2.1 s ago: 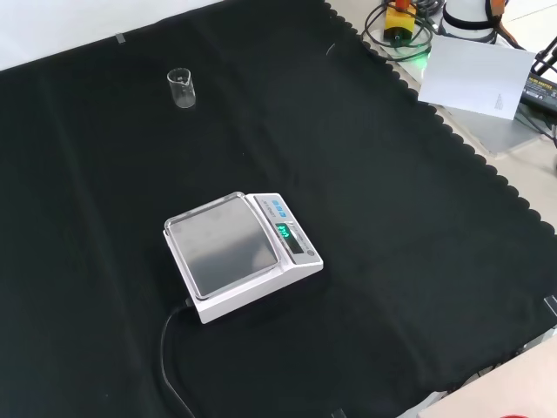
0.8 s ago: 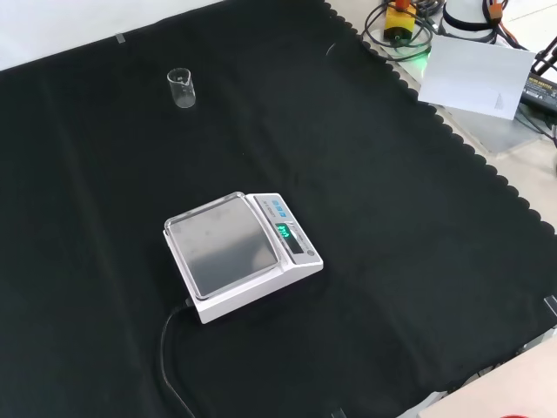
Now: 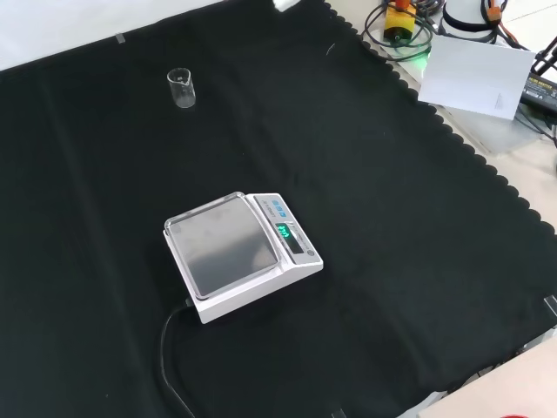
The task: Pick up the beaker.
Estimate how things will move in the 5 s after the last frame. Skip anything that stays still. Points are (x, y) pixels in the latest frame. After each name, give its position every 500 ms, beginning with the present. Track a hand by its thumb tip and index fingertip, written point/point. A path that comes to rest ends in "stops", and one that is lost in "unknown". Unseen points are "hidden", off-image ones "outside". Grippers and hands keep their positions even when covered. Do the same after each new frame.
white robot hand: (278, 8)/(235, 0) (260, 18)/(216, 9) (239, 28)/(195, 20) (224, 27)/(182, 19) (214, 29)/(176, 20) (209, 32)/(173, 23) (204, 35)/(171, 26) (207, 48)/(161, 35) (210, 61)/(156, 48) (210, 69)/(161, 62) (209, 78)/(162, 74)

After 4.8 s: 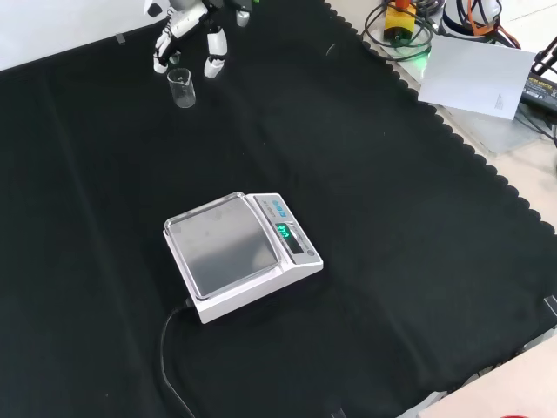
white robot hand: (209, 74)/(161, 70) (210, 83)/(162, 81) (213, 87)/(164, 85) (213, 82)/(163, 79) (211, 78)/(160, 74) (208, 77)/(159, 73) (208, 82)/(160, 80) (207, 85)/(167, 87) (205, 84)/(174, 88) (204, 82)/(175, 85) (205, 79)/(174, 81)

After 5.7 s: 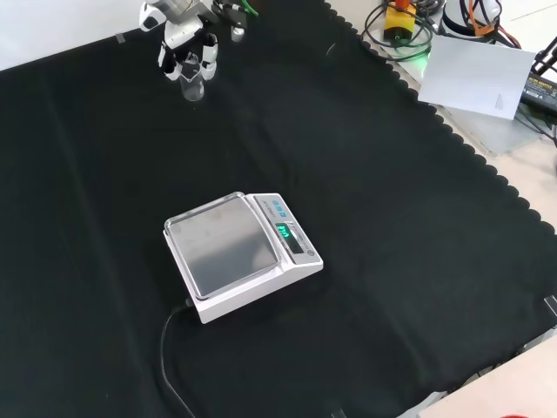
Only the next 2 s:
clear glass beaker: (191, 81) (190, 74) (187, 65) (185, 51) (181, 44)
white robot hand: (205, 76)/(174, 77) (204, 68)/(173, 69) (203, 59)/(171, 59) (202, 45)/(167, 43) (199, 39)/(164, 35)

